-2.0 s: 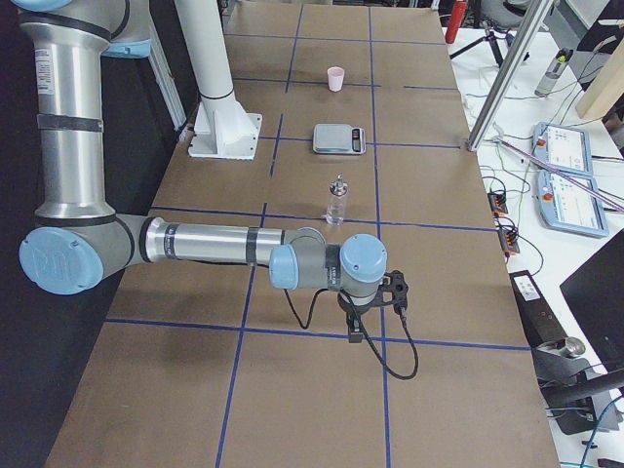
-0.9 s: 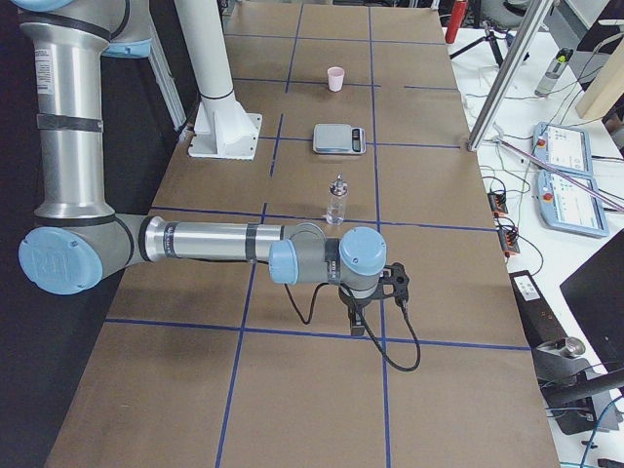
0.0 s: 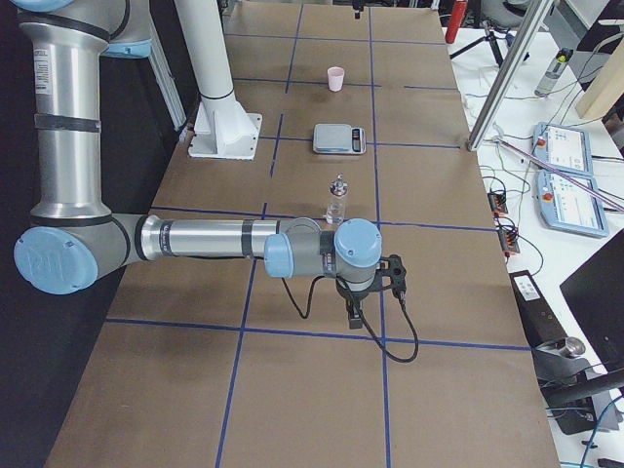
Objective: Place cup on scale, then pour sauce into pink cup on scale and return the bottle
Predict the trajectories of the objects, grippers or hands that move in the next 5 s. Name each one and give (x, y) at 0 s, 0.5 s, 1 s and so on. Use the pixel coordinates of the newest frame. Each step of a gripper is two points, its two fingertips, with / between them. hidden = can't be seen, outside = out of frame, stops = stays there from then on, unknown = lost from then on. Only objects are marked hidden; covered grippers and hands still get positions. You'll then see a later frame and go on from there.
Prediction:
pink cup: (335, 79) (335, 79) (335, 79) (335, 79) (335, 79) (335, 79) (334, 78) (334, 77) (335, 74) (337, 84) (339, 102)
robot's left gripper: (361, 11)/(358, 18) (347, 37)/(349, 45) (338, 52)/(343, 61) (334, 58)/(339, 67) (331, 62)/(335, 72) (330, 67)/(334, 74) (332, 72)/(333, 73) (330, 68)/(330, 68) (332, 65)/(332, 65) (331, 77)/(331, 77) (334, 96)/(334, 96)
robot's right gripper: (350, 285)/(353, 319) (349, 283)/(353, 317) (350, 282)/(354, 316) (351, 279)/(355, 313) (351, 277)/(355, 311) (351, 277)/(356, 311) (352, 276)/(357, 311) (352, 277)/(357, 311) (354, 270)/(360, 304) stops

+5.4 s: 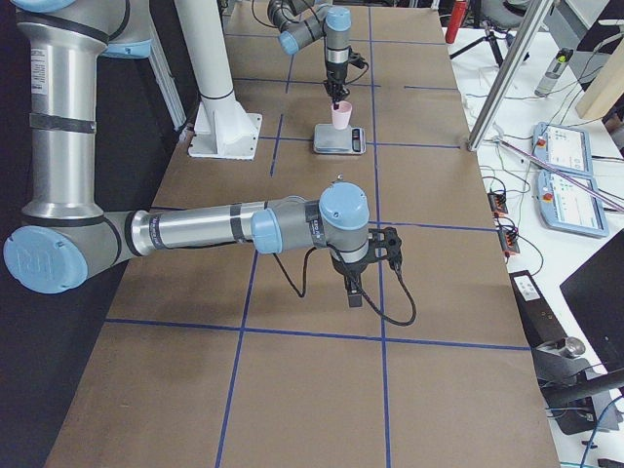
robot's left gripper: (335, 108)/(336, 108) (331, 114)/(331, 115) (330, 116)/(331, 116) (331, 116)/(332, 117) (327, 110)/(337, 117) (328, 94)/(340, 103) (330, 65)/(341, 72) (339, 37)/(346, 45) (348, 17)/(352, 26) (354, 3)/(355, 14) (355, 2)/(355, 13)
robot's right gripper: (351, 267)/(355, 301) (352, 266)/(356, 300) (351, 266)/(355, 299) (352, 264)/(356, 297) (353, 261)/(358, 295) (353, 232)/(356, 264) (337, 192)/(340, 223) (334, 169)/(329, 196) (325, 147)/(319, 171) (316, 145)/(315, 171) (311, 170)/(313, 192)

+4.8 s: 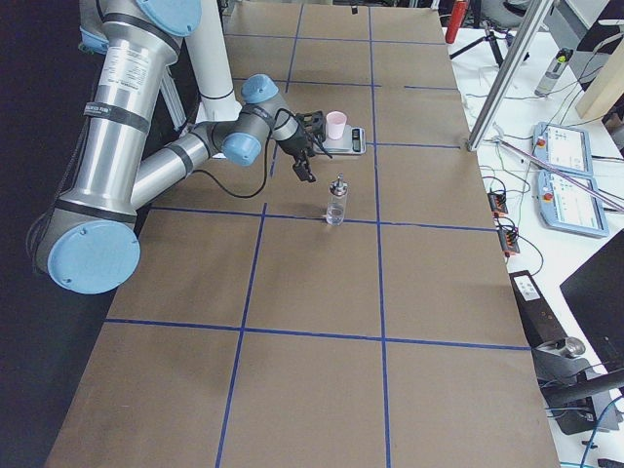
robot's left gripper: (354, 2)/(355, 13) (355, 1)/(355, 13) outside/(355, 2) outside outside stops
robot's right gripper: (313, 157)/(314, 181) (313, 183)/(316, 206) (315, 188)/(318, 209) (319, 189)/(321, 210) (324, 194)/(326, 214) (327, 197)/(328, 216) (327, 197)/(329, 216) (328, 197)/(331, 216) (336, 196)/(338, 214) stops

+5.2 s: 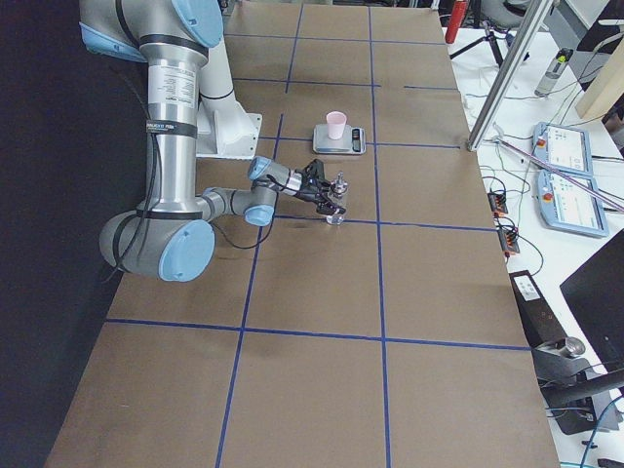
clear glass sauce bottle: (337, 200) (343, 195) (352, 171) (357, 150) (356, 138) (356, 127) stops
robot's left gripper: outside outside outside outside outside stops
robot's right gripper: (342, 196)/(344, 213) (349, 193)/(351, 207) (358, 172)/(360, 185) (366, 146)/(369, 156) (370, 131)/(375, 136) (369, 127)/(374, 127) (358, 128)/(363, 125) (357, 129)/(361, 122) (359, 127)/(362, 113) (360, 130)/(363, 116) (361, 132)/(363, 117)

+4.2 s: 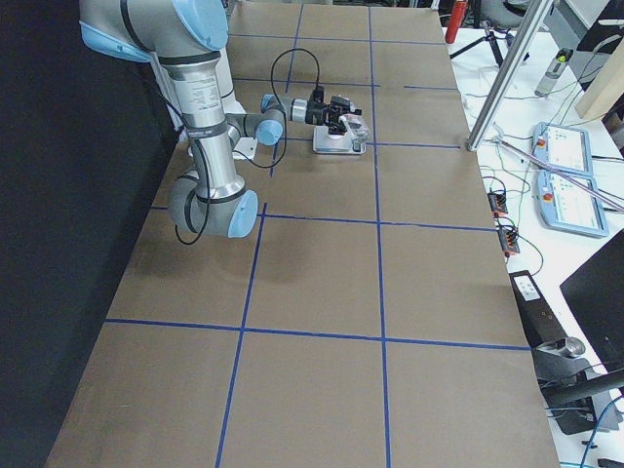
clear glass sauce bottle: (355, 124) (355, 124) (355, 125) (354, 122) (354, 119) (353, 115) (353, 110) (354, 112) (354, 116) (353, 122) (352, 126)
robot's right gripper: (360, 128)/(362, 114) (361, 131)/(363, 117) (362, 132)/(364, 116) (362, 128)/(363, 111) (363, 126)/(363, 108) (363, 124)/(362, 105) (362, 119)/(361, 100) (361, 118)/(360, 100) (360, 122)/(360, 104) (360, 127)/(360, 112) (358, 129)/(361, 117)

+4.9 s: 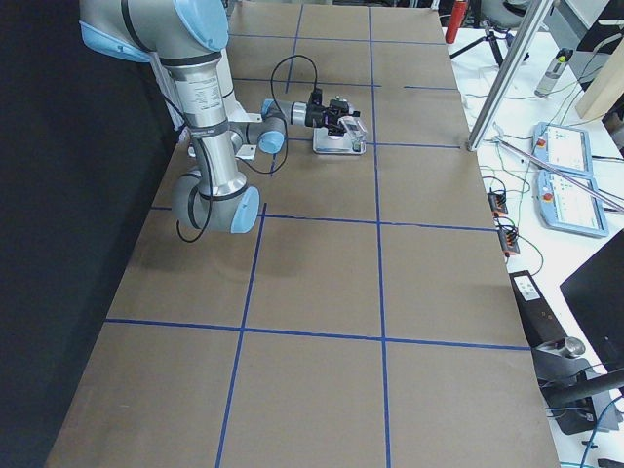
clear glass sauce bottle: (352, 127) (351, 123) (350, 119) (349, 120) (350, 133) (354, 153) (357, 173) (358, 186) (356, 195) (354, 202) (353, 202)
robot's right gripper: (359, 129)/(361, 116) (357, 126)/(360, 118) (355, 120)/(359, 120) (355, 125)/(358, 128) (360, 132)/(362, 140) (369, 152)/(369, 164) (367, 172)/(364, 185) (366, 192)/(362, 205) (364, 200)/(360, 213) stops

